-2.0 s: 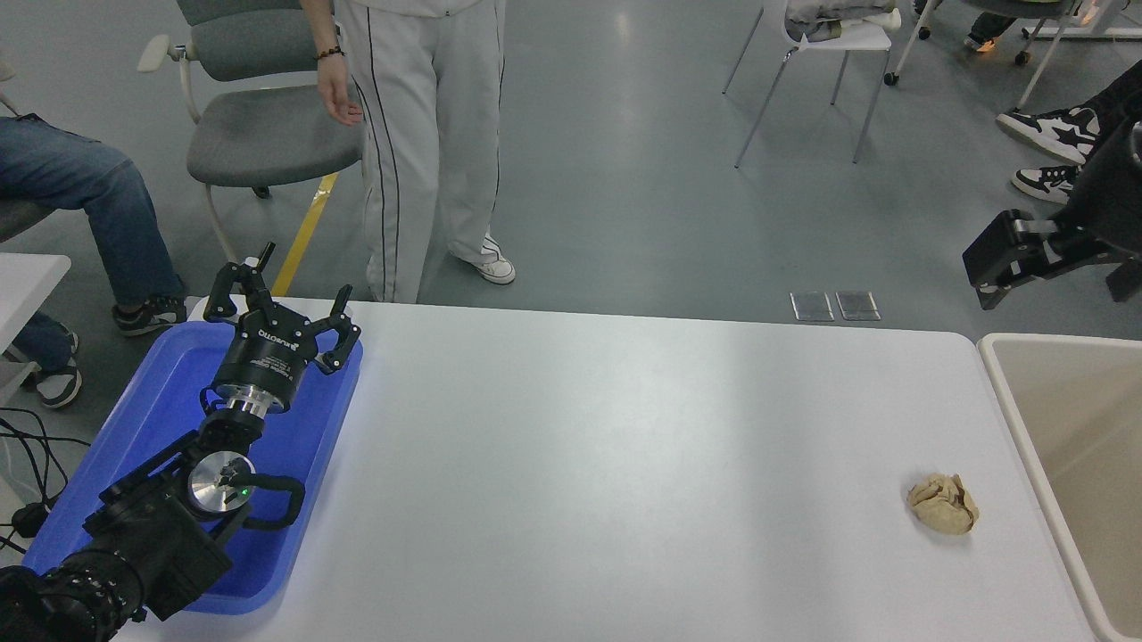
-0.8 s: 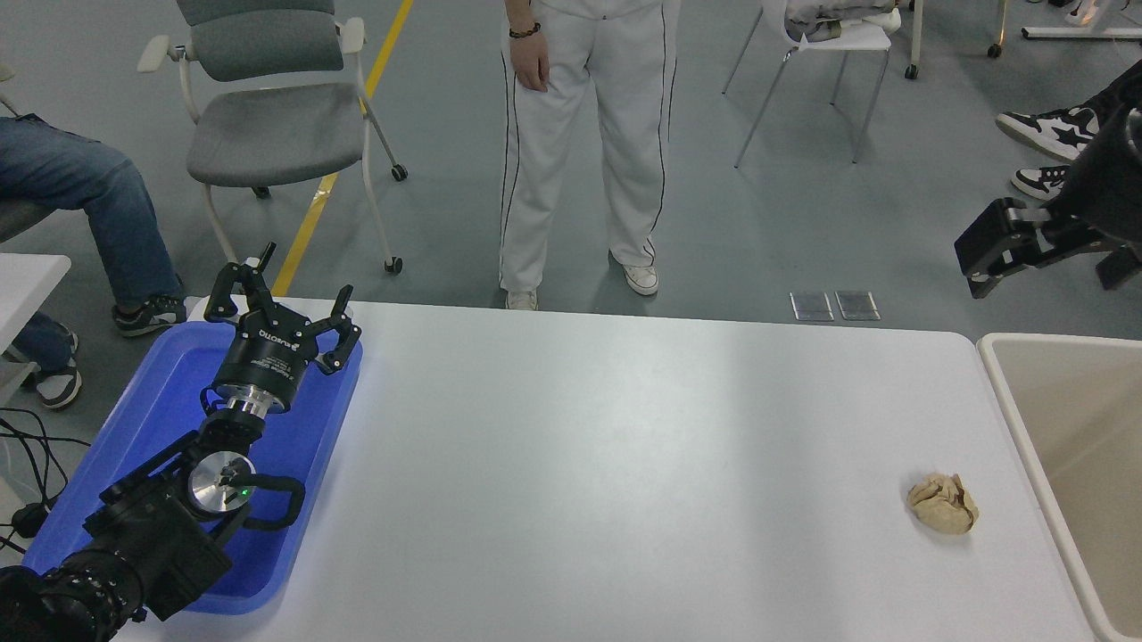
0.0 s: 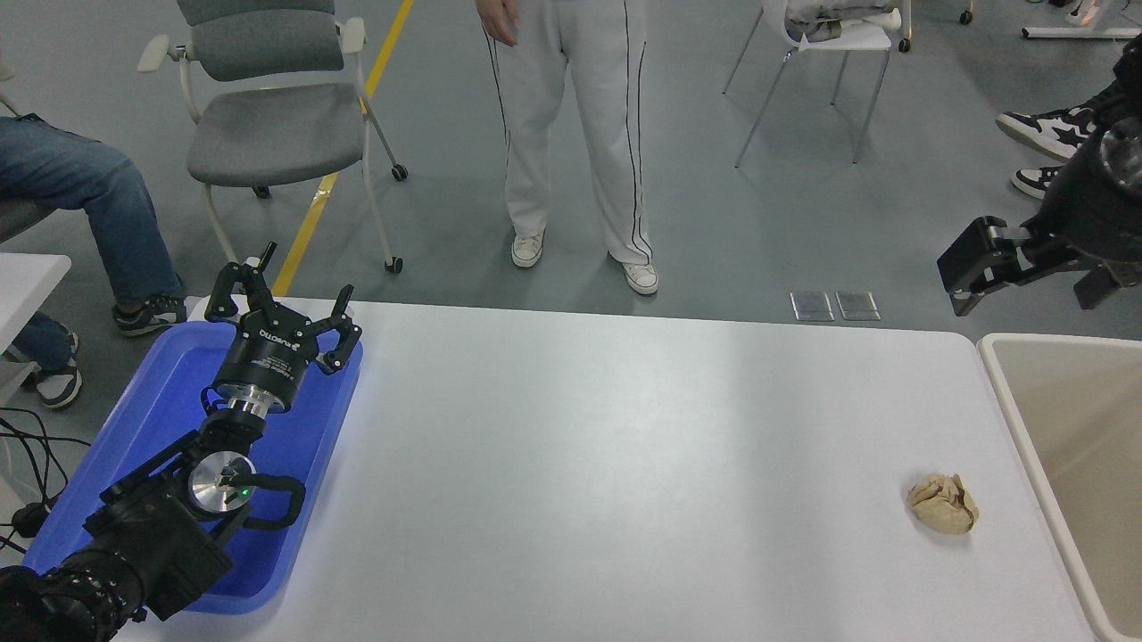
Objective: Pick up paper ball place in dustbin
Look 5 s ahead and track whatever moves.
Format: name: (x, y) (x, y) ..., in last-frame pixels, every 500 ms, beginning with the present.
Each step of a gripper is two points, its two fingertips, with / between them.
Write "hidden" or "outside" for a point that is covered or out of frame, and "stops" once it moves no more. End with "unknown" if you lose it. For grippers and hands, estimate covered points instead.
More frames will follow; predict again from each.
crumpled brown paper ball: (944, 503) (944, 503) (944, 503) (944, 503) (944, 503) (944, 503) (944, 504) (942, 507) (940, 508) (935, 519) (940, 542)
robot's right gripper: (966, 301)/(1084, 295) (971, 316)/(1088, 315) (995, 382)/(1106, 388) (981, 416)/(1078, 431) (958, 467)/(1045, 483) (934, 485)/(1015, 501) (920, 478)/(997, 498) (910, 485)/(985, 504) (909, 487)/(977, 505) (925, 504)/(936, 507) (937, 531)/(937, 531)

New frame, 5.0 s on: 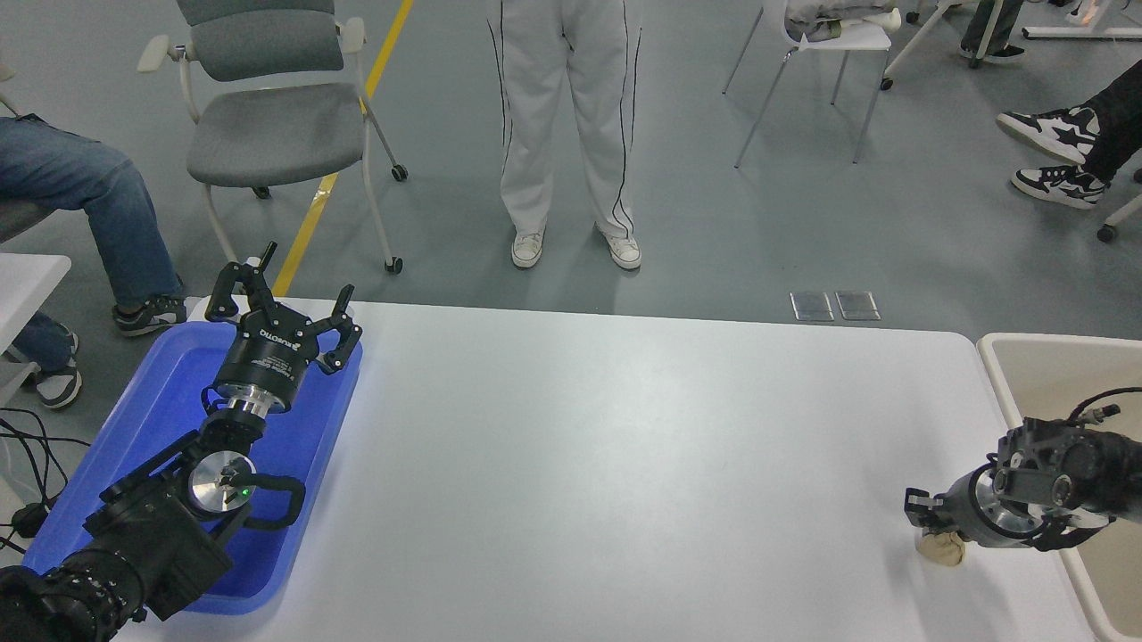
crumpled brown paper ball: (940, 542) (946, 554) (951, 538) (957, 495) (981, 411) (1007, 361) (1090, 380) hidden hidden hidden hidden
robot's right gripper: (937, 531)/(937, 531) (938, 543)/(938, 543) (934, 529)/(934, 529) (934, 497)/(934, 497) (953, 410)/(953, 410) (975, 353)/(975, 353) (1044, 358)/(1044, 358) outside outside outside outside

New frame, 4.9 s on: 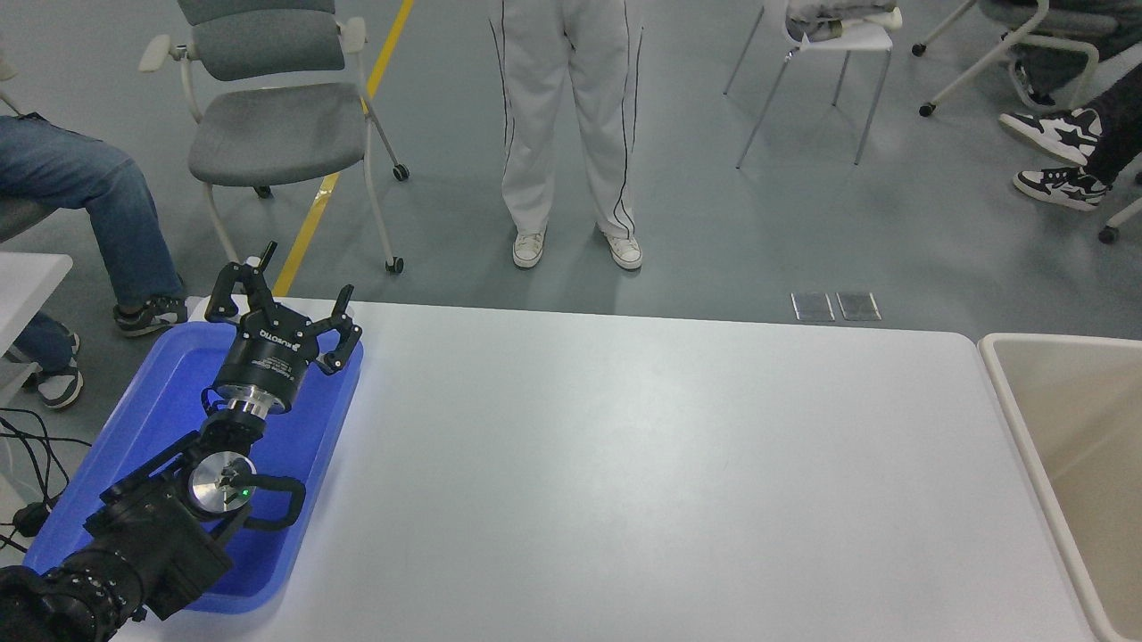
robot's right gripper: outside outside outside outside outside outside outside (1105, 306)/(1073, 374) (997, 267)/(942, 321) (941, 256)/(880, 304) (937, 265)/(873, 310)

